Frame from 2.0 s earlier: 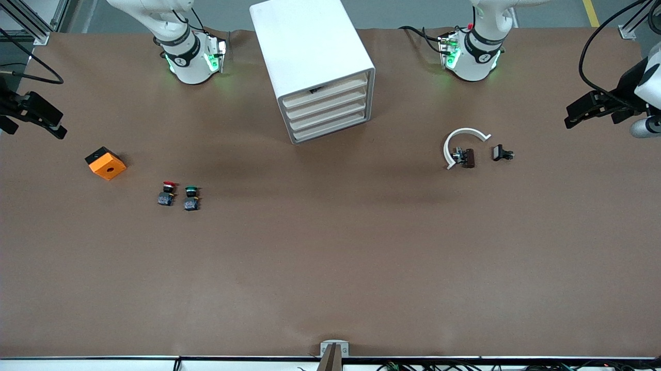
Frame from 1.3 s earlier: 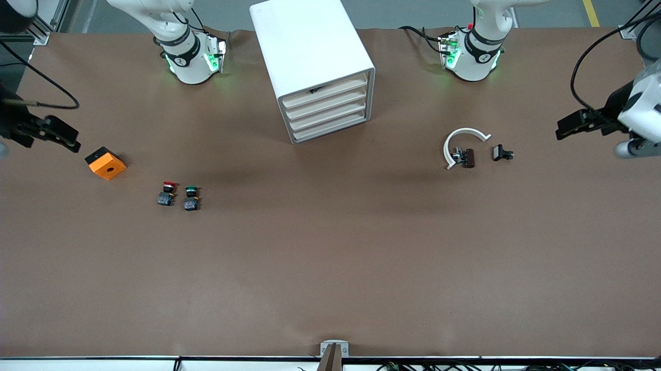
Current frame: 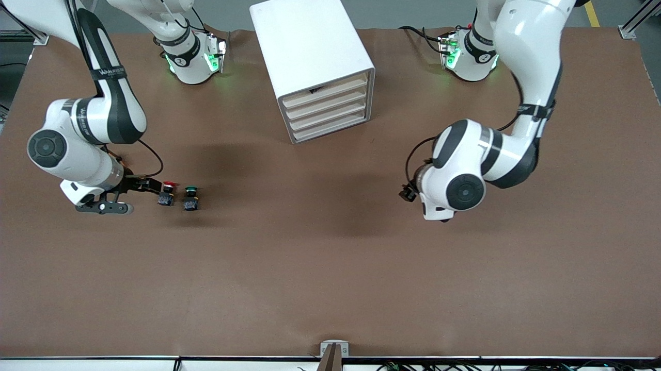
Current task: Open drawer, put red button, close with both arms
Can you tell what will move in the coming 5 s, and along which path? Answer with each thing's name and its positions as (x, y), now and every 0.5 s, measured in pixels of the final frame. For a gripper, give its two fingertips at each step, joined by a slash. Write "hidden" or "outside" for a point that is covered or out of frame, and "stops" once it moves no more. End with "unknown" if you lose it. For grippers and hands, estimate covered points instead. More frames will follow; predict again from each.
red push button: (166, 194) (166, 194) (166, 194) (166, 194) (164, 195) (154, 197) (147, 190) (178, 172) (248, 145) (305, 129) (336, 135)
white cabinet drawer: (316, 80) (316, 80) (316, 80) (316, 80) (316, 80) (316, 80) (317, 84) (325, 101) (333, 117) stops
robot's left gripper: (407, 185)/(427, 162) (380, 172)/(385, 145) (355, 154)/(356, 128) (336, 126)/(335, 103) (329, 114)/(327, 96) (327, 108)/(325, 98) (325, 102)/(324, 99) (335, 126)/(335, 124) (346, 146)/(344, 141) (358, 179)/(352, 155) (403, 213)/(405, 181)
robot's right gripper: (126, 190)/(156, 191) (139, 197)/(166, 199) (144, 198)/(170, 199) (150, 194)/(176, 195) (159, 194)/(171, 195) (151, 199)/(163, 200) (136, 190)/(150, 191) (160, 175)/(175, 178) (238, 137)/(252, 145) (300, 123)/(310, 133) (329, 131)/(336, 142)

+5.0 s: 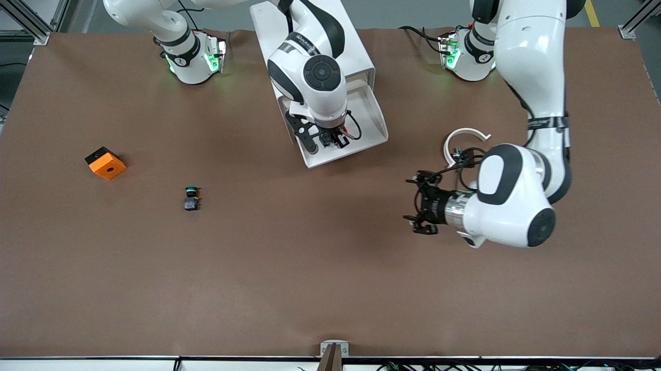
white cabinet drawer: (335, 121) (335, 121) (335, 121) (335, 121) (335, 121) (335, 121) (335, 121) (335, 121) (335, 121) (328, 107) (321, 92)
robot's left gripper: (403, 213)/(405, 181) (430, 217)/(437, 185) (432, 216)/(445, 186) (418, 208)/(441, 185) (415, 205)/(444, 191) (393, 198)/(425, 194) (383, 200)/(415, 196) (359, 190)/(389, 186) (348, 176)/(376, 172) (339, 157)/(366, 152) (321, 133)/(348, 129)
robot's right gripper: (329, 131)/(336, 142) (334, 129)/(341, 140) (334, 119)/(350, 142) (302, 102)/(323, 129) (197, 97)/(231, 115) (128, 107)/(165, 113) (96, 120)/(131, 123) (99, 120)/(134, 123) (76, 115)/(114, 117) (72, 113)/(111, 115) (70, 114)/(109, 115)

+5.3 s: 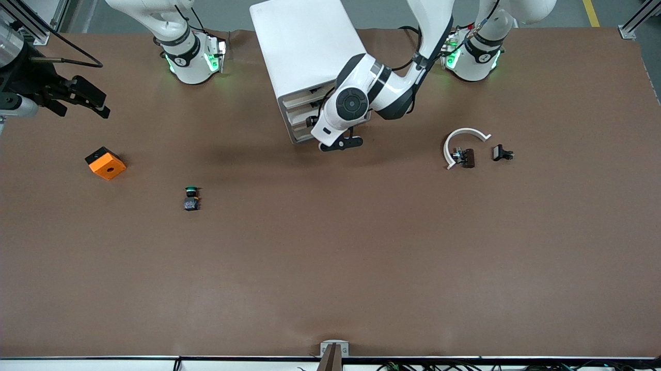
robot's left gripper: (315, 122)/(341, 117) (311, 116)/(337, 111) (326, 150)/(351, 142) (378, 198)/(405, 186) (442, 213)/(470, 198) (503, 199)/(536, 182) (543, 173)/(583, 164) (558, 131)/(600, 127) (542, 127)/(587, 125) (545, 119)/(589, 116) (550, 121)/(594, 117)
robot's right gripper: (68, 113)/(107, 115) (67, 113)/(106, 115) (63, 114)/(104, 116) (61, 115)/(101, 117) (57, 114)/(98, 117) (55, 114)/(96, 116) (45, 112)/(87, 115) (39, 118)/(81, 120) (62, 134)/(103, 134) (62, 136)/(103, 136) (49, 136)/(90, 138)

